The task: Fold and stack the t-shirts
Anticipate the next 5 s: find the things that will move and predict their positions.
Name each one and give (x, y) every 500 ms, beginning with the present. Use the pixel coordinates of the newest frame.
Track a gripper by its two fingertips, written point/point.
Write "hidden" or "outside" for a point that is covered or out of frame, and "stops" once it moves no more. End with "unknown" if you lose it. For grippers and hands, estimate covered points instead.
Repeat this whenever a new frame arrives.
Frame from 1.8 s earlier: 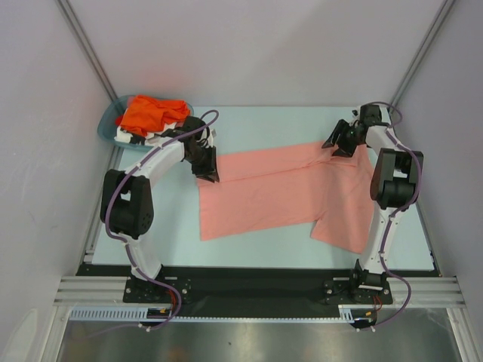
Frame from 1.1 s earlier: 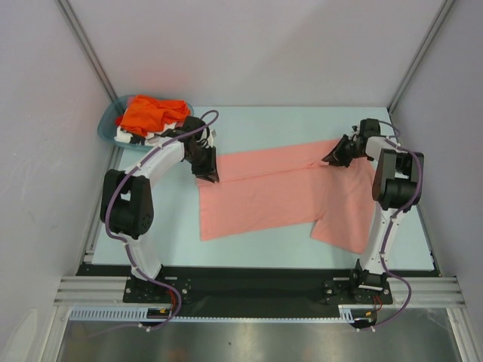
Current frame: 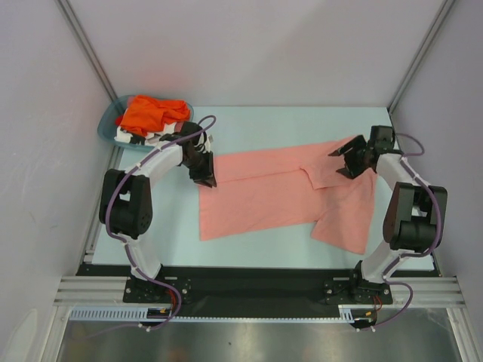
salmon pink t-shirt: (293, 191) (293, 191) (293, 191) (295, 185) (297, 177) stops
robot's left gripper: (212, 186)/(216, 185) (214, 176)/(217, 175) (214, 175)/(217, 174) (216, 174)/(219, 173) (220, 167)/(223, 166) (206, 167)/(223, 165) (208, 195)/(219, 195) (213, 229)/(223, 231) (211, 230)/(221, 232) (216, 231)/(217, 232) (216, 230)/(216, 230)
robot's right gripper: (330, 155)/(337, 170) (352, 132)/(362, 144) (350, 133)/(358, 142) (355, 132)/(355, 132) (354, 119)/(357, 123) (372, 120)/(382, 134) (372, 162)/(385, 175) (361, 180)/(377, 192) (361, 181)/(376, 193) (377, 194)/(391, 207) (374, 205)/(384, 213)

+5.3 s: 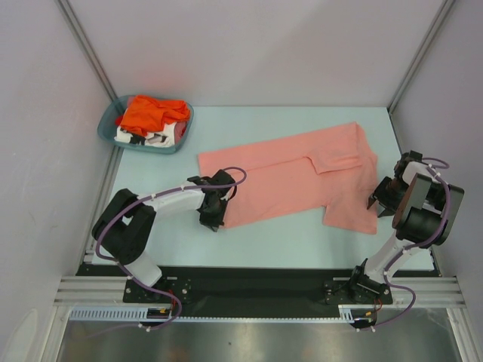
salmon pink t-shirt: (297, 177) (298, 177) (299, 176) (299, 172) (297, 164) (295, 161) stops
robot's left gripper: (215, 229)/(215, 229) (215, 229)/(215, 229) (214, 228)/(214, 228) (208, 211)/(208, 211) (210, 196)/(210, 196) (207, 184)/(207, 184) (206, 182)/(206, 182) (206, 180)/(206, 180) (205, 181)/(205, 181) (205, 181)/(205, 181) (199, 181)/(207, 180)
robot's right gripper: (370, 208)/(380, 216) (375, 213)/(375, 213) (378, 211)/(378, 211) (375, 174)/(375, 174) (370, 152)/(370, 152) (362, 143)/(362, 143) (360, 140)/(360, 140) (356, 139)/(356, 139) (355, 136)/(355, 136) (354, 140)/(354, 140) (352, 141)/(353, 145)

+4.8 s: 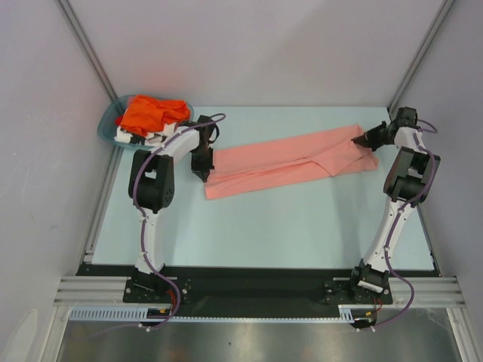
robot's left gripper: (205, 181)/(205, 181) (192, 169)/(206, 168) (204, 189)/(218, 188) (207, 198)/(221, 195) (203, 198)/(216, 196) (203, 192)/(212, 190) (210, 195)/(211, 195) (210, 196)/(210, 196) (211, 197)/(211, 197) (210, 200)/(210, 200) (199, 205)/(207, 202)
robot's right gripper: (353, 141)/(353, 141) (357, 132)/(363, 145) (366, 157)/(376, 173) (368, 162)/(376, 175) (367, 162)/(375, 175) (366, 165)/(373, 177) (366, 167)/(372, 176) (366, 165)/(373, 175) (370, 168)/(370, 168) (374, 174)/(374, 174) (373, 159)/(380, 167)

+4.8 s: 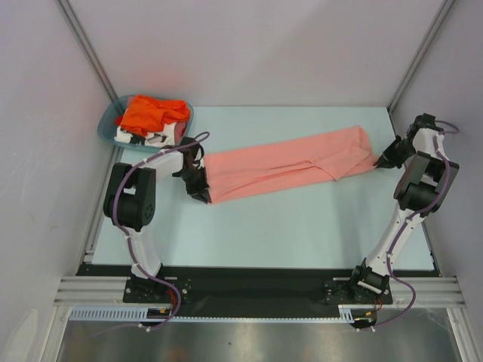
robot's left gripper: (208, 203)/(210, 202) (209, 180)/(212, 179) (235, 184)/(236, 184) (241, 182)/(242, 182) (238, 183)/(238, 183) (230, 183)/(231, 183) (224, 182)/(224, 182) (224, 181)/(224, 181) (223, 182)/(223, 182) (220, 182)/(220, 182) (210, 179)/(211, 179)
robot's right gripper: (376, 166)/(377, 167) (371, 157)/(375, 161) (360, 161)/(360, 161) (331, 160)/(331, 160) (310, 165)/(310, 165) (307, 168)/(307, 168) (308, 172)/(308, 172) (310, 171)/(310, 171) (308, 161)/(308, 161) (308, 160)/(308, 160) (315, 153)/(318, 155)

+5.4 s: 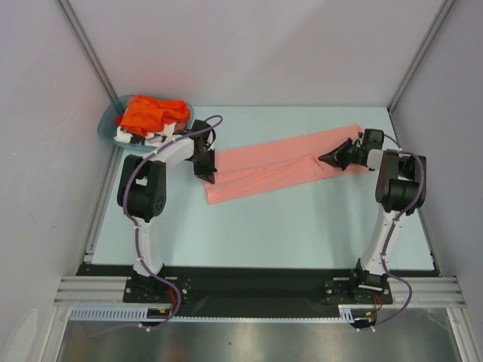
salmon pink t-shirt: (291, 162) (291, 162) (291, 162) (291, 162) (291, 162) (291, 162) (291, 162) (291, 162) (290, 162) (287, 162) (281, 166)
robot's left gripper: (213, 182)/(213, 182) (218, 181)/(218, 181) (221, 186)/(221, 186) (215, 182)/(216, 182) (205, 188)/(217, 187) (206, 204)/(217, 202) (203, 207)/(212, 204) (202, 204)/(212, 200) (212, 201)/(212, 201) (213, 205)/(213, 205) (245, 233)/(245, 233)
robot's right gripper: (319, 158)/(319, 158) (325, 157)/(325, 157) (333, 154)/(333, 154) (355, 139)/(363, 153) (362, 169)/(371, 187) (363, 165)/(371, 182) (362, 165)/(369, 182) (361, 166)/(368, 183) (362, 163)/(369, 178) (361, 153)/(361, 153) (346, 132)/(347, 132)

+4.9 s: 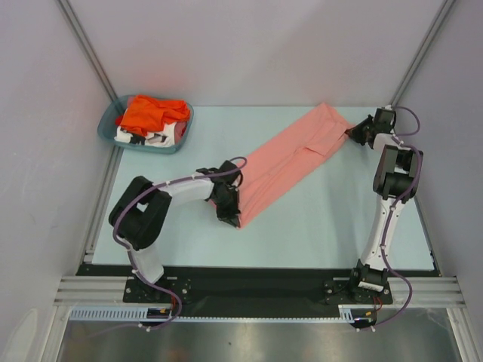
salmon pink t-shirt: (281, 164) (282, 172) (282, 175) (282, 175) (282, 175) (282, 175) (282, 175) (282, 175) (282, 175) (283, 176) (285, 186)
robot's left gripper: (239, 227)/(239, 227) (244, 238)/(257, 239) (209, 196)/(222, 194) (200, 194)/(213, 191) (202, 194)/(215, 191) (202, 199)/(217, 195) (207, 201)/(222, 197) (212, 202)/(222, 199) (213, 203)/(220, 202) (217, 206)/(217, 206) (230, 235)/(230, 235)
robot's right gripper: (347, 133)/(347, 133) (341, 125)/(348, 135) (320, 149)/(334, 163) (248, 222)/(248, 222) (239, 231)/(239, 231) (245, 249)/(246, 249) (259, 231)/(270, 239) (260, 237)/(268, 244) (255, 234)/(262, 240) (261, 240)/(261, 240) (286, 258)/(286, 258)

